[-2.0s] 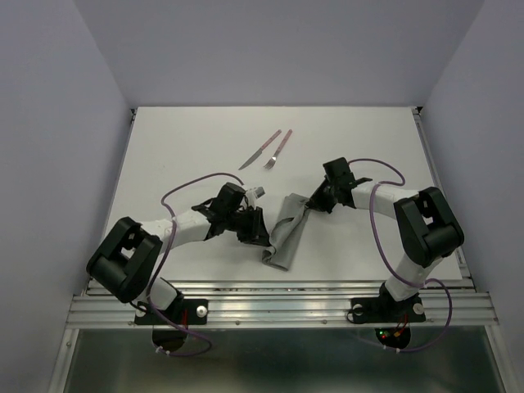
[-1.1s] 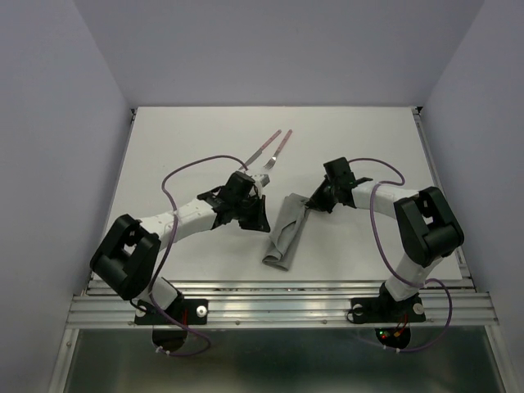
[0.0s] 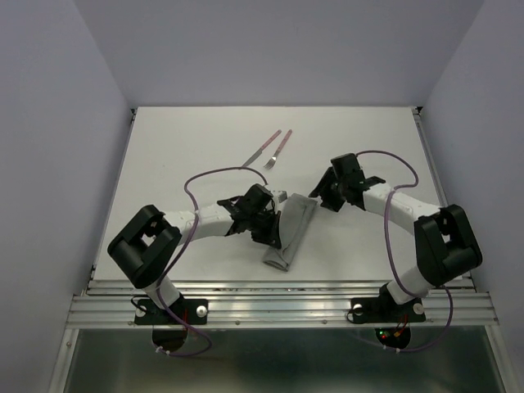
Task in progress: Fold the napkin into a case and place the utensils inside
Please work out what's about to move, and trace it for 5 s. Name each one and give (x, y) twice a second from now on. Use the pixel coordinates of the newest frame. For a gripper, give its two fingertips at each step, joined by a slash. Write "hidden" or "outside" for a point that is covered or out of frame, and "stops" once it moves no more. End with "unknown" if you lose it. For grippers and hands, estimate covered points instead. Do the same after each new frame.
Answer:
robot's left gripper: (280, 246)/(280, 246) (282, 233)/(282, 233) (280, 248)/(280, 248) (282, 246)/(282, 246) (299, 203)/(299, 203) (296, 205)/(299, 205) (297, 205)/(308, 207) (300, 204)/(307, 205) (302, 205)/(308, 207) (306, 207)/(306, 207) (311, 206)/(311, 206)
robot's right gripper: (311, 195)/(321, 203) (311, 222)/(321, 227) (295, 244)/(299, 245) (298, 243)/(302, 245) (328, 211)/(331, 213) (313, 202)/(315, 204) stops

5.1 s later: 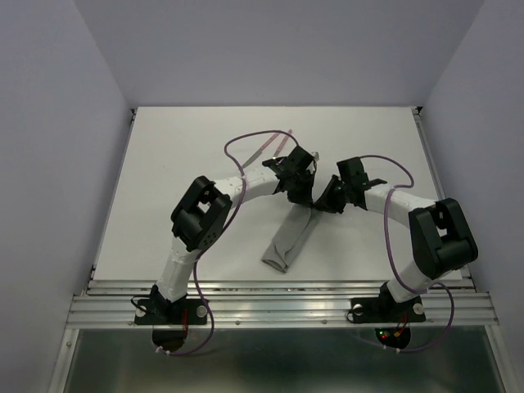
robot's left gripper: (312, 206)/(312, 206) (315, 206)/(315, 206) (315, 205)/(315, 205) (309, 203)/(320, 202) (307, 202)/(316, 201) (264, 228)/(271, 227) (276, 233)/(282, 232) (283, 228)/(289, 227) (289, 235)/(289, 235) (291, 253)/(291, 253) (291, 249)/(291, 249)
robot's right gripper: (313, 206)/(315, 207) (312, 208)/(314, 209) (312, 207)/(314, 209) (312, 207)/(314, 208) (314, 206)/(316, 207) (313, 199)/(328, 210) (299, 216)/(314, 225) (308, 222)/(310, 224) stops

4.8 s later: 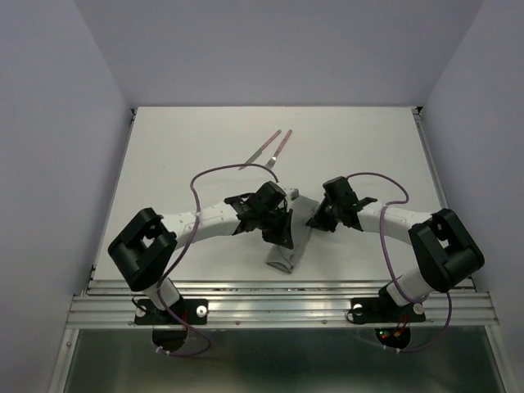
robot's left gripper: (292, 247)/(292, 247) (286, 262)/(286, 262) (287, 259)/(287, 259) (287, 219)/(298, 222) (297, 201)/(317, 207) (303, 209)/(321, 215) (305, 211)/(314, 214) (310, 212)/(310, 212) (315, 207)/(315, 207) stops
robot's right gripper: (309, 223)/(309, 223) (308, 223)/(308, 223) (307, 221)/(310, 223) (315, 205)/(331, 215) (342, 201)/(355, 211) (365, 208)/(376, 220) (364, 209)/(375, 220) (361, 209)/(372, 220) (345, 212)/(357, 220) (327, 220)/(332, 222) (318, 213)/(323, 214)

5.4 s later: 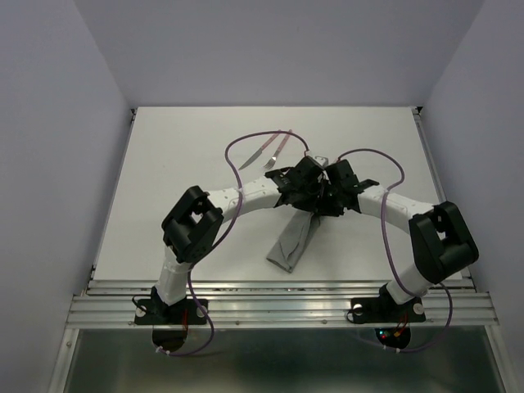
robot's left gripper: (315, 209)/(315, 209) (313, 208)/(313, 208) (310, 211)/(310, 211) (305, 216)/(305, 216) (306, 209)/(306, 209) (306, 213)/(306, 213) (307, 213)/(307, 213) (307, 215)/(307, 215) (304, 220)/(304, 220) (299, 221)/(305, 222) (297, 213)/(307, 214)

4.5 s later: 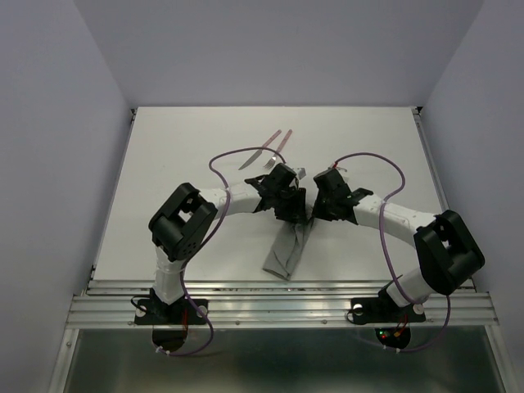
robot's left gripper: (297, 221)/(306, 222) (298, 212)/(307, 213) (304, 205)/(304, 205) (305, 200)/(316, 200) (304, 205)/(316, 205) (310, 210)/(310, 210) (310, 212)/(310, 212) (311, 217)/(311, 217) (313, 219)/(313, 219) (307, 220)/(314, 221) (300, 222)/(314, 224)

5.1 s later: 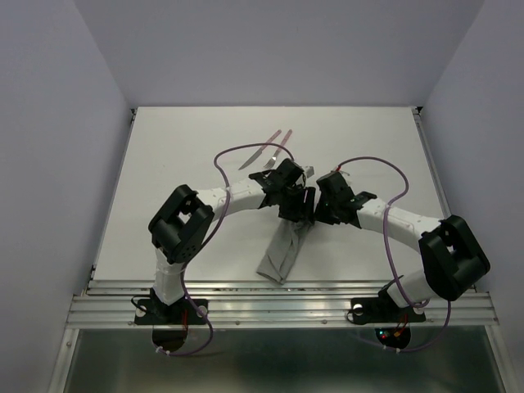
robot's left gripper: (300, 222)/(314, 223) (311, 218)/(311, 218) (308, 219)/(313, 219) (301, 222)/(316, 222) (306, 216)/(315, 216) (312, 216)/(312, 216) (309, 214)/(309, 214) (310, 220)/(310, 220) (311, 223)/(311, 223) (311, 225)/(311, 225) (310, 217)/(310, 217)

